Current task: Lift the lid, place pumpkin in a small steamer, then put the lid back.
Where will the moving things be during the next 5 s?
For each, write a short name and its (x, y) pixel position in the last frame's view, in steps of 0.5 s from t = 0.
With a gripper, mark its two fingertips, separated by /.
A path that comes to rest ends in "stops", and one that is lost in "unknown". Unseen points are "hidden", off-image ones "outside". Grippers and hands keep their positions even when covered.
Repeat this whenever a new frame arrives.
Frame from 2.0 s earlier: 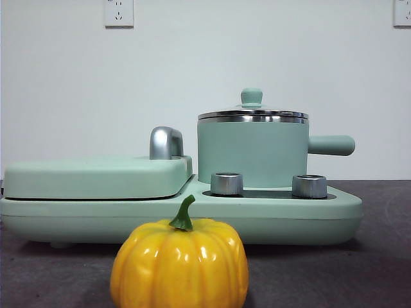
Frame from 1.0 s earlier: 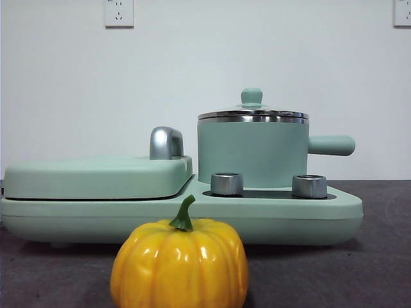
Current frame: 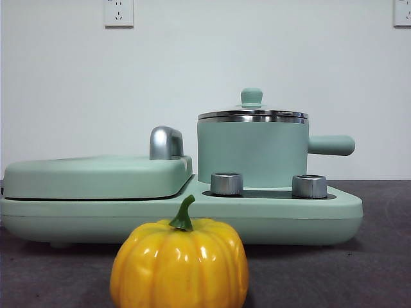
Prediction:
left gripper: outside (33, 1)/(51, 0) outside (167, 40)/(186, 28) (208, 64)/(228, 54) (238, 85)/(258, 77) (244, 94)/(264, 88) (245, 98)/(265, 92) (248, 101)/(266, 97) stops

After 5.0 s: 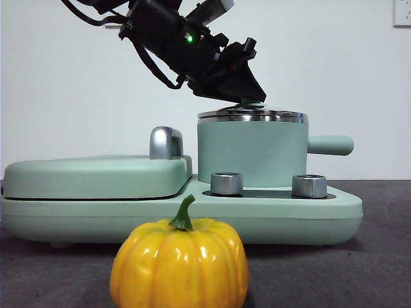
glass lid with green knob: (252, 108) (238, 67) (202, 27) (144, 25) (119, 8) (108, 10) stops
left gripper: (250, 101)/(265, 98) (236, 54)/(250, 50) (199, 11)/(214, 6) (145, 8)/(160, 2) (127, 0)/(141, 0) outside outside outside outside outside outside
right gripper: outside outside outside (337, 8)/(321, 2) (269, 65)/(264, 47) (205, 122)/(215, 120) (182, 203)/(198, 191) (178, 250)/(195, 227) (177, 277)/(193, 248) (171, 280)/(188, 254) (169, 278)/(186, 254)

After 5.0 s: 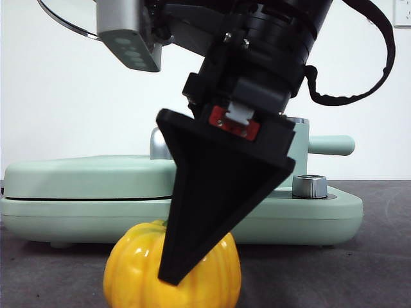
orange pumpkin: (172, 266) (200, 208) (232, 74) (260, 43) (253, 65) (248, 105) hidden hidden hidden hidden hidden
right gripper: (168, 282)/(185, 257) (198, 188)/(218, 182) (219, 50)/(261, 60) (242, 23)/(288, 33) (236, 53)/(277, 58) (229, 97)/(267, 98) (228, 137)/(263, 134) (227, 156)/(262, 151) (227, 158)/(263, 154) (224, 159)/(266, 155) (228, 86)/(269, 94)

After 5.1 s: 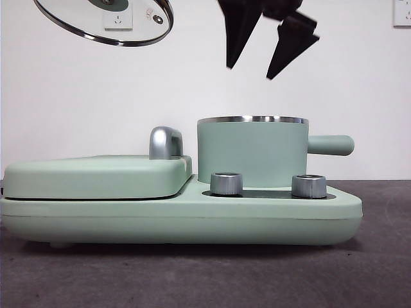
glass lid with green knob: (103, 9) (116, 2) (155, 11) (212, 46) (244, 77) (250, 97) (252, 104) (253, 109) stops
left gripper: outside outside (156, 0)/(171, 0) (210, 32)/(225, 26) (242, 67)/(257, 61) (248, 89)/(262, 85) (249, 97)/(264, 92) (250, 103)/(265, 99) (248, 96)/(264, 92) (237, 72)/(254, 66) (198, 57)/(217, 45)
right gripper: (229, 67)/(270, 78) (294, 72)/(334, 82) (352, 7)/(393, 28) outside outside outside outside outside outside outside outside

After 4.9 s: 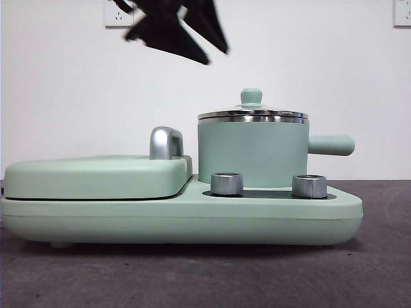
left gripper: (208, 62)/(227, 51) (158, 36)/(177, 22) (100, 31)/(120, 14) (41, 32)/(60, 15) (12, 24)/(19, 15) (9, 21)/(15, 14) (10, 20)/(15, 12) outside outside outside outside
right gripper: outside outside (357, 3)/(397, 9) (364, 19)/(402, 41) (375, 30)/(387, 37) (376, 29)/(383, 34) (376, 29)/(383, 34) (376, 29)/(383, 34) (376, 29)/(383, 34) (376, 29)/(383, 34) (387, 28)/(392, 33)

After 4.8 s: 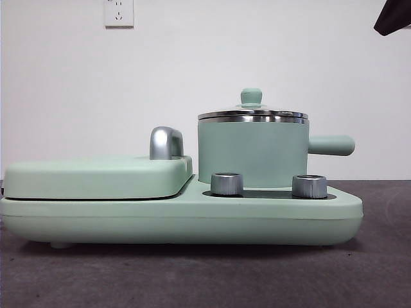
right gripper: (376, 29)/(383, 34) (404, 26)/(408, 31) outside outside outside outside outside outside outside outside outside

